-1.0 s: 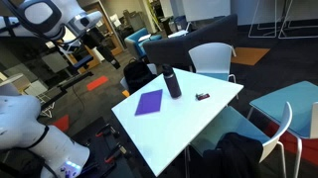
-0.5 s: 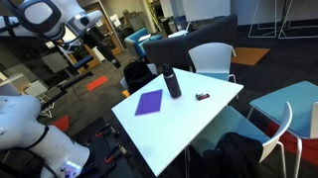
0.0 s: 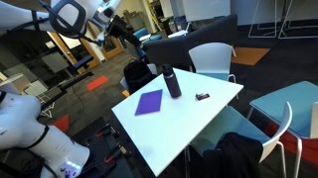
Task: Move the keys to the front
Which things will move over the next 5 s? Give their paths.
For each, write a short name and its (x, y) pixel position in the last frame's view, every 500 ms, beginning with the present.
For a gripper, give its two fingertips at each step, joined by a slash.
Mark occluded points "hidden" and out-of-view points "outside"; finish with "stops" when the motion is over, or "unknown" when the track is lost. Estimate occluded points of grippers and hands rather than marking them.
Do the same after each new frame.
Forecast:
keys with red tag: (202, 97) (202, 97) (202, 97) (202, 97) (202, 97) (202, 97) (202, 97) (204, 97) (202, 98) (200, 99) (186, 108)
gripper: (146, 50)/(141, 47) (171, 50)/(164, 45) (178, 54)/(171, 48) (191, 78)/(186, 69) (198, 94)/(192, 86) (199, 95)/(193, 88) (200, 102)/(193, 95) (202, 102)/(197, 96) (202, 99)/(199, 96) (200, 101)/(197, 97) (186, 111)/(183, 107)

